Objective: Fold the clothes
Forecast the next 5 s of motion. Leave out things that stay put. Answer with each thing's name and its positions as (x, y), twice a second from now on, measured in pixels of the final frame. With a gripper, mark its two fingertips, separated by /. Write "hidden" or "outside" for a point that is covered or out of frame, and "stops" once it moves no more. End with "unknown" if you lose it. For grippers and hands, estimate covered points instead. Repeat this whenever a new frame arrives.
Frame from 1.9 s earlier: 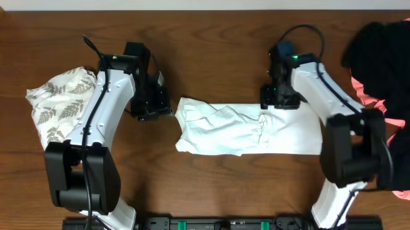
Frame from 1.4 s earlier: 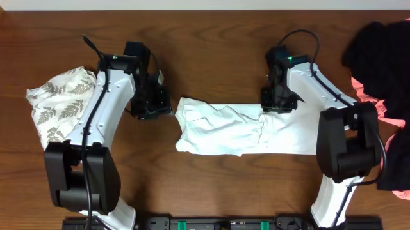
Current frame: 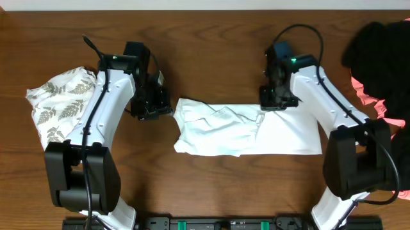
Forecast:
white T-shirt with green print: (248, 128) (248, 128) (248, 128) (247, 129) (246, 129) (245, 130) (245, 130) (245, 130) (245, 130) (245, 130) (237, 129)
robot's left gripper: (159, 116)/(172, 113) (159, 116)/(172, 113) (159, 115)/(173, 112) (159, 115)/(173, 112) (159, 115)/(173, 112) (159, 115)/(173, 112) (159, 115)/(173, 112) (159, 115)/(173, 112) (155, 116)/(178, 111) (164, 126)/(186, 119) (171, 137)/(192, 130)
robot's right gripper: (268, 108)/(268, 108) (258, 115)/(262, 114) (290, 86)/(294, 88) (288, 99)/(290, 101) (282, 111)/(285, 114) (282, 105)/(284, 109) (292, 95)/(298, 98) (287, 107)/(293, 111) (292, 95)/(299, 99) (299, 96)/(309, 99) (300, 98)/(310, 101)

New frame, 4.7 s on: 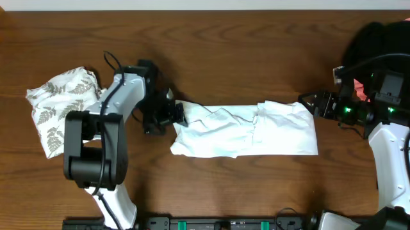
white T-shirt with green print: (245, 130) (232, 129) (220, 128) (208, 127) (194, 124) (181, 120) (188, 119) (202, 114) (215, 121) (223, 126) (224, 127)
robot's left gripper: (166, 134)/(187, 127) (180, 138)/(199, 133) (188, 143)/(189, 143) (140, 127)/(141, 127) (113, 118)/(114, 118) (144, 114)/(145, 114) (164, 105)/(165, 105) (190, 106)/(191, 106) (209, 118)/(209, 118) (225, 128)/(239, 149) (208, 111)/(226, 129)
robot's right gripper: (300, 97)/(310, 100) (300, 98)/(310, 101) (299, 100)/(310, 103) (299, 102)/(309, 104) (298, 104)/(309, 107) (297, 108)/(307, 111) (296, 112)/(306, 116) (291, 114)/(301, 117) stops

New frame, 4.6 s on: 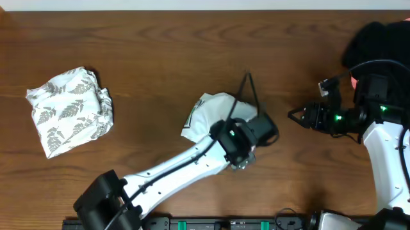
white T-shirt with green print: (223, 127) (224, 127) (224, 128) (224, 128) (224, 128) (225, 130) (226, 136) (228, 140) stops
robot's left gripper: (226, 133)/(239, 156) (198, 102)/(219, 118) (162, 91)/(190, 95) (168, 100)/(194, 103) (168, 101)/(194, 104) (167, 102)/(193, 105) (167, 103)/(193, 106) (192, 109)/(216, 113) (206, 112)/(230, 117) (208, 109)/(222, 113) (209, 121)/(211, 122)
robot's right gripper: (289, 114)/(299, 117) (289, 113)/(302, 117) (247, 124)/(261, 124) (227, 134)/(240, 134) (227, 137)/(240, 137) (231, 140)/(234, 140) (242, 158)/(242, 158) (245, 154)/(247, 154) (247, 154)/(249, 154) stops

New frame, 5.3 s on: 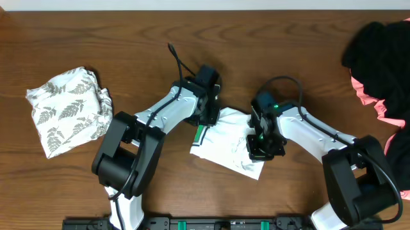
robot's right gripper: (255, 162)/(255, 162) (252, 160)/(267, 160) (247, 151)/(261, 151) (242, 145)/(256, 145) (234, 151)/(246, 151) (241, 157)/(241, 157) (255, 166)/(255, 166) (256, 164)/(258, 164) (247, 148)/(257, 148) (234, 150)/(242, 150) (229, 149)/(235, 150)

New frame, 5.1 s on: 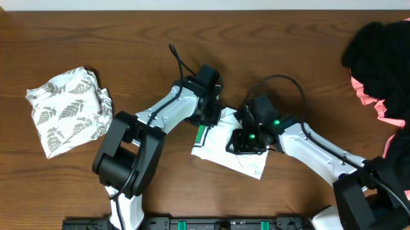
white T-shirt with green print: (232, 141) (232, 142) (234, 144) (238, 147) (241, 149) (247, 151) (249, 148) (249, 145) (251, 143) (251, 143) (245, 136)
robot's left gripper: (209, 122)/(214, 123) (208, 122)/(220, 125) (208, 123)/(223, 126) (198, 122)/(220, 127) (194, 110)/(220, 116) (195, 105)/(222, 112) (191, 112)/(218, 118) stops
robot's right gripper: (226, 149)/(232, 149) (233, 159)/(233, 159) (242, 159)/(242, 159) (246, 161)/(246, 161) (251, 163)/(251, 163) (261, 162)/(261, 162) (261, 154)/(264, 154) (268, 139)/(274, 139) (268, 130)/(279, 128) (263, 133)/(274, 131) (254, 124)/(269, 118)

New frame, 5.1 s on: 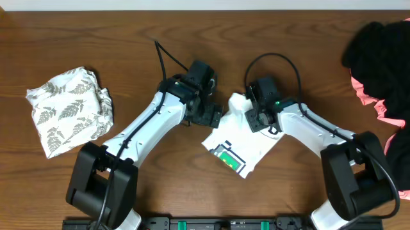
white T-shirt with green print: (243, 135) (232, 141) (231, 142) (231, 142) (231, 142) (232, 142) (233, 143) (218, 134) (179, 113) (144, 90) (111, 68)
robot's left gripper: (190, 114)/(217, 120) (189, 114)/(218, 120) (189, 117)/(217, 125) (187, 116)/(212, 123) (190, 128)/(214, 136) (202, 137)/(223, 144) (216, 145)/(221, 147) (212, 147)/(212, 147) (175, 120)/(175, 120) (119, 103)/(119, 103) (93, 75)/(94, 75)
robot's right gripper: (250, 122)/(265, 115) (233, 126)/(246, 116) (240, 106)/(256, 95) (241, 131)/(248, 126) (236, 138)/(244, 133) (237, 138)/(245, 134) (237, 138)/(245, 134) (239, 139)/(247, 136) (258, 115)/(270, 109) (267, 116)/(280, 110) (268, 116)/(281, 111)

